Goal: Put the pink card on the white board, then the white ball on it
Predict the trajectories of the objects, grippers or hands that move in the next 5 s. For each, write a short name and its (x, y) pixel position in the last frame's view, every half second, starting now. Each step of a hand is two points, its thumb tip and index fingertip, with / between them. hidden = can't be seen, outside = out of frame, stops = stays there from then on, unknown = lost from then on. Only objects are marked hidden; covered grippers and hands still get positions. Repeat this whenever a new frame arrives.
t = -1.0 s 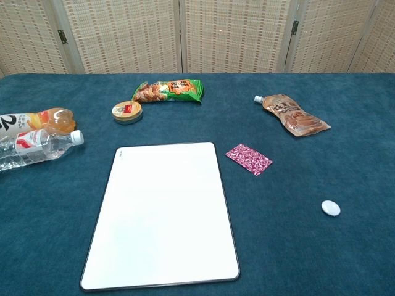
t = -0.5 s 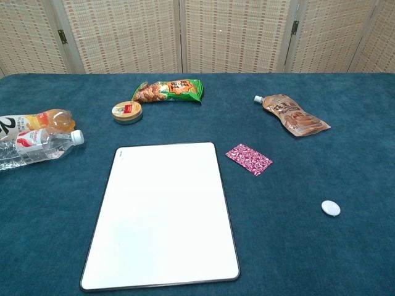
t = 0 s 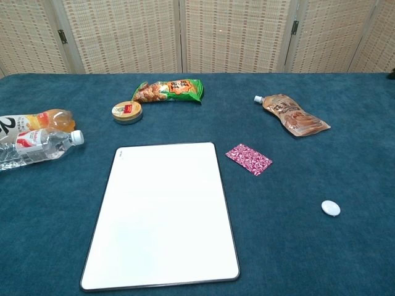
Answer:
pink patterned card: (249, 159) (249, 159) (249, 159) (249, 159) (247, 158) (247, 156) (249, 153) (207, 158) (183, 173) (173, 179) (173, 179)
five-fingered robot hand: outside (303, 148)/(264, 111) (280, 165)/(243, 136) (266, 171)/(230, 145) (262, 171)/(227, 148) (261, 169)/(228, 147) (258, 166)/(230, 148) (223, 169)/(189, 150) (219, 171)/(175, 140) (275, 163)/(232, 135) (349, 208)/(307, 181)

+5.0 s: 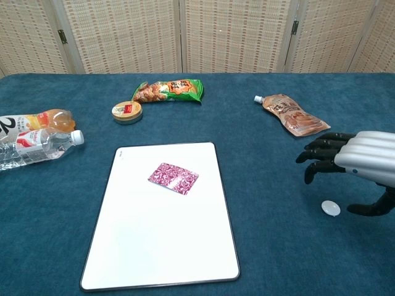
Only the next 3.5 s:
white round magnet: (331, 208) (331, 208) (331, 208) (330, 207) (294, 182) (211, 167) (181, 167) (178, 174)
five-fingered robot hand: (349, 208)/(307, 181) (349, 222)/(313, 199) (343, 219)/(317, 201) (339, 216)/(320, 202) (302, 190)/(286, 178) (219, 174)/(203, 163) (188, 173)/(173, 164) (190, 168)/(155, 143)

